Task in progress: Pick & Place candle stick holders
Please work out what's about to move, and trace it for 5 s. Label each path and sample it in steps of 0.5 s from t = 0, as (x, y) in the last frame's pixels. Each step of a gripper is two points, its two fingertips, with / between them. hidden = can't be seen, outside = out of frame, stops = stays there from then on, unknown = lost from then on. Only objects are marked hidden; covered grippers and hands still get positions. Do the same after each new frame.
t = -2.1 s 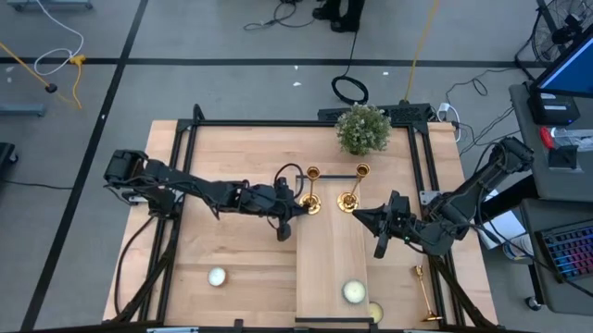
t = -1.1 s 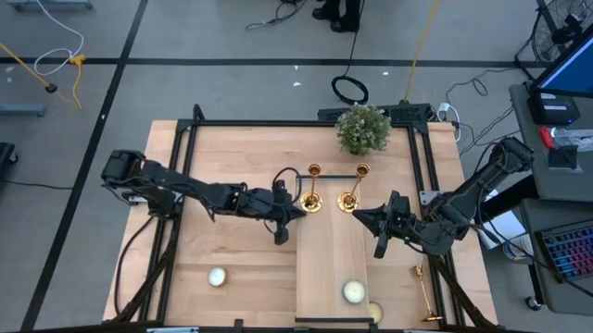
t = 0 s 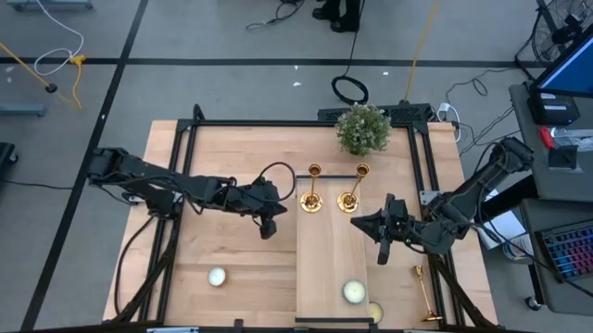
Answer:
robot's left gripper: (287, 210)/(287, 210) (285, 227)/(285, 227) (277, 243)/(277, 243) (274, 270)/(274, 270) (255, 284)/(255, 284) (221, 282)/(221, 282) (206, 278)/(214, 280) (203, 279)/(227, 283) (205, 276)/(229, 280) (211, 273)/(233, 277) (215, 278)/(233, 282)
robot's right gripper: (351, 219)/(351, 219) (357, 243)/(357, 243) (375, 271)/(375, 271) (383, 283)/(383, 283) (381, 283)/(381, 283) (381, 283)/(381, 283) (379, 281)/(379, 281) stops

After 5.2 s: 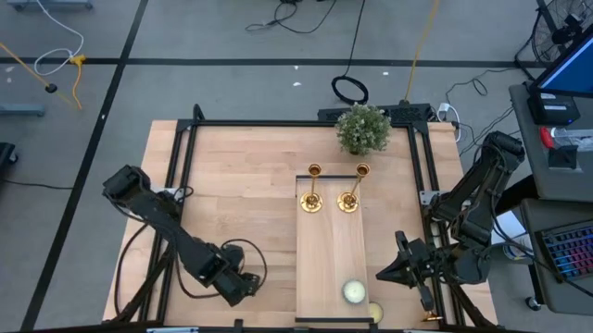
robot's left gripper: (229, 281)/(246, 286) (282, 267)/(295, 279) (307, 277)/(316, 297) (313, 282)/(318, 304) (317, 279)/(322, 301) (312, 278)/(317, 300) (313, 279)/(318, 301) (312, 275)/(320, 303) (317, 276)/(324, 298) (324, 267)/(331, 287) (340, 261)/(345, 275)

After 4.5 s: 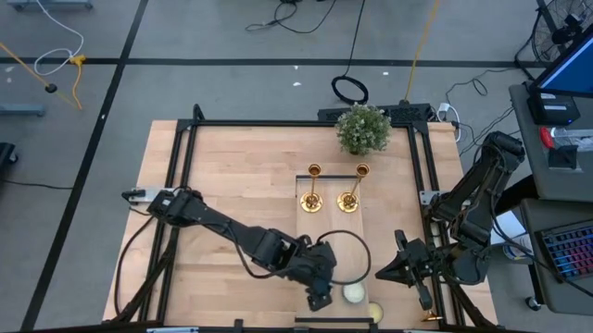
robot's left gripper: (324, 267)/(331, 287) (340, 261)/(345, 275) (340, 278)/(340, 278) (339, 284)/(339, 284) (335, 285)/(335, 285) (333, 283)/(333, 283) (336, 276)/(336, 277) (317, 255)/(317, 255) (297, 232)/(297, 232) (286, 218)/(286, 218) (286, 216)/(286, 217)
robot's right gripper: (376, 276)/(376, 276) (376, 276)/(376, 276) (376, 276)/(376, 276) (376, 276)/(376, 276) (376, 276)/(376, 276) (376, 276)/(376, 276) (376, 276)/(376, 276) (369, 267)/(369, 267) (354, 242)/(354, 242) (347, 232)/(347, 232) (351, 228)/(351, 228)

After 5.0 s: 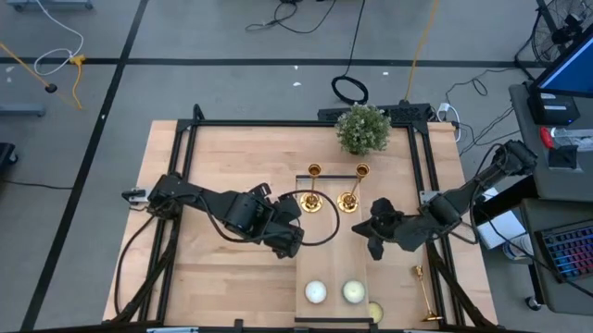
robot's right gripper: (351, 228)/(351, 228) (393, 238)/(393, 238) (418, 266)/(418, 266) (432, 277)/(432, 277) (434, 284)/(434, 284) (429, 288)/(429, 288) (427, 289)/(429, 283) (425, 293)/(429, 284) (422, 298)/(426, 288) (421, 296)/(425, 288) (420, 297)/(423, 292)

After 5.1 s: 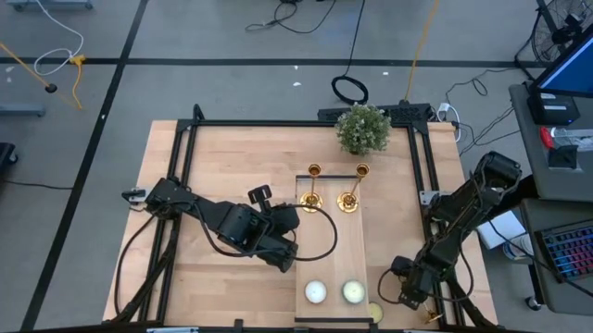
gold candlestick holder: (419, 297) (412, 287) (406, 277) (398, 260) (399, 242) (386, 237) (387, 229) (388, 222) (381, 228) (372, 238) (361, 239)
robot's left gripper: (287, 215)/(287, 215) (287, 214)/(287, 214) (287, 214)/(287, 214) (287, 214)/(287, 214) (287, 214)/(287, 214) (288, 212)/(288, 212) (288, 214)/(288, 214) (296, 216)/(296, 216) (321, 236)/(321, 237) (338, 245)/(338, 245) (341, 242)/(340, 247)
robot's right gripper: (419, 297)/(421, 293) (418, 293)/(418, 292) (400, 276)/(401, 276) (388, 259)/(388, 259) (394, 239)/(395, 239) (382, 232)/(382, 231) (378, 227)/(378, 226) (389, 213)/(388, 213) (384, 219)/(384, 219) (372, 234)/(372, 233) (354, 235)/(354, 234)

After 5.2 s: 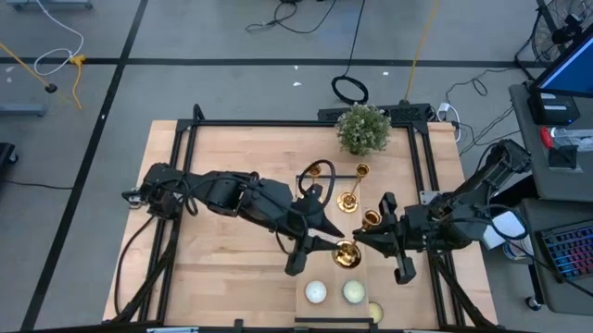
gold candlestick holder: (357, 239) (348, 240) (348, 240) (348, 240) (348, 238) (326, 231) (330, 239) (334, 237) (339, 217) stops
robot's left gripper: (344, 237)/(342, 247) (350, 235)/(348, 252) (353, 235)/(352, 251) (352, 241)/(352, 243) (352, 239)/(352, 241) (331, 228)/(331, 230) (314, 234)/(315, 235) (342, 234)/(343, 236) (342, 215)/(342, 216) (334, 218)/(335, 218) (339, 211)/(339, 211)
robot's right gripper: (355, 235)/(354, 234) (346, 237)/(346, 236) (346, 237)/(346, 235) (346, 237)/(346, 235) (350, 239)/(348, 229) (354, 247)/(351, 233) (387, 277)/(381, 262) (396, 291)/(389, 276) (404, 299)/(396, 284) stops

